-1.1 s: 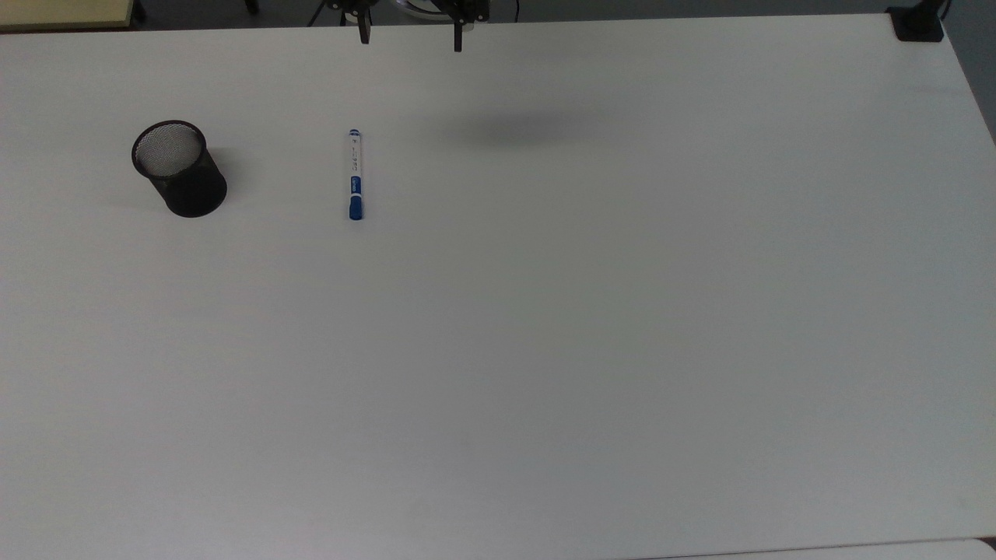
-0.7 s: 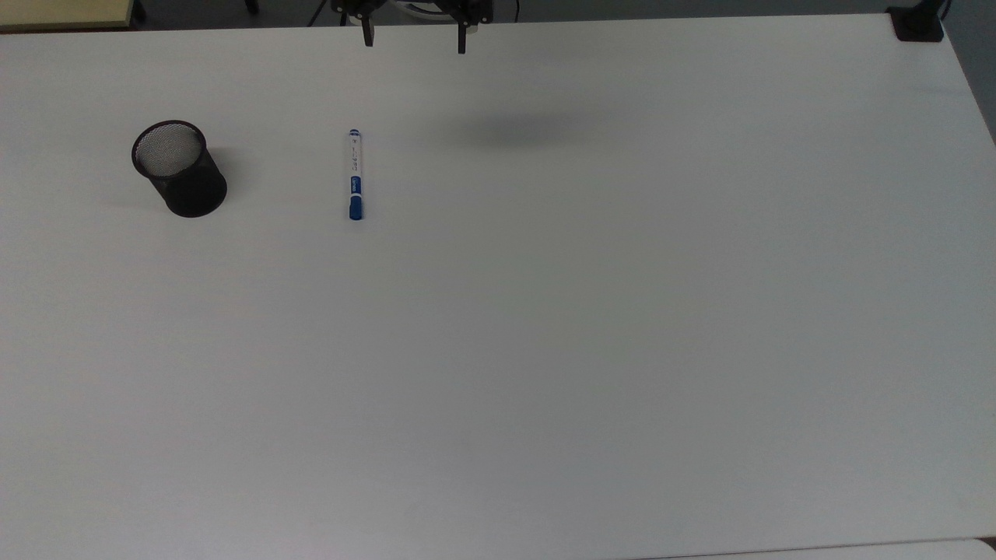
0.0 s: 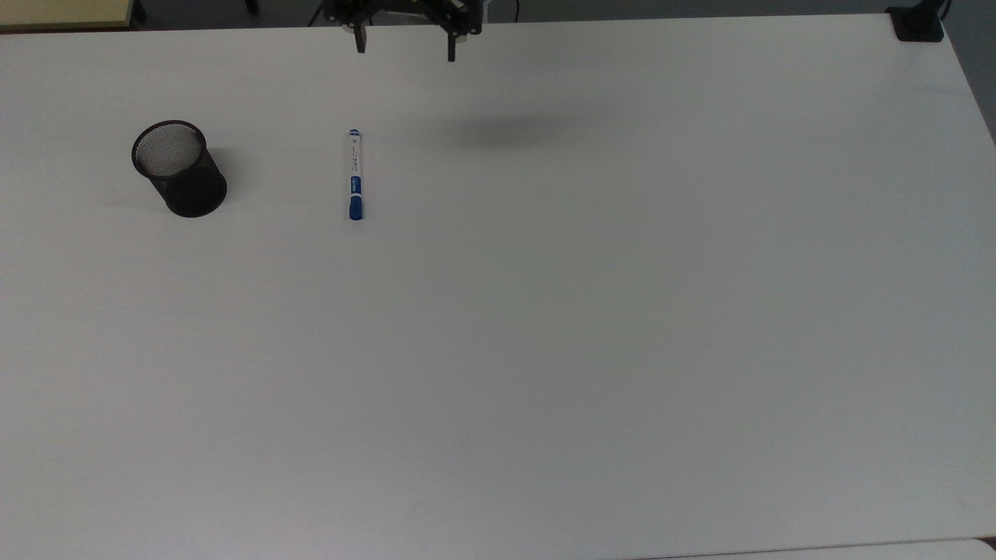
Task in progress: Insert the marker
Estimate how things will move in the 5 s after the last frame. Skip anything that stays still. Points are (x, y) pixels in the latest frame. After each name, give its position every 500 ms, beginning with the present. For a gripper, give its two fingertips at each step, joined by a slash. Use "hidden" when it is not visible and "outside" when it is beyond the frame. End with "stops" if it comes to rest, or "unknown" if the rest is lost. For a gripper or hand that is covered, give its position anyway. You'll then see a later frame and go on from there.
blue and white marker: (355, 174) (355, 174) (355, 174) (353, 175) (350, 177) (283, 169) (178, 152) (144, 152) (139, 162) (179, 172) (184, 174)
gripper: (365, 48)/(447, 54) (333, 102)/(407, 106) (322, 176)/(388, 183) (332, 217)/(361, 220) (340, 220)/(352, 221) (261, 209)/(275, 212) (143, 181)/(157, 186) (95, 169)/(109, 175) (98, 188)/(115, 195) (116, 183)/(188, 205) (285, 185)/(366, 193)

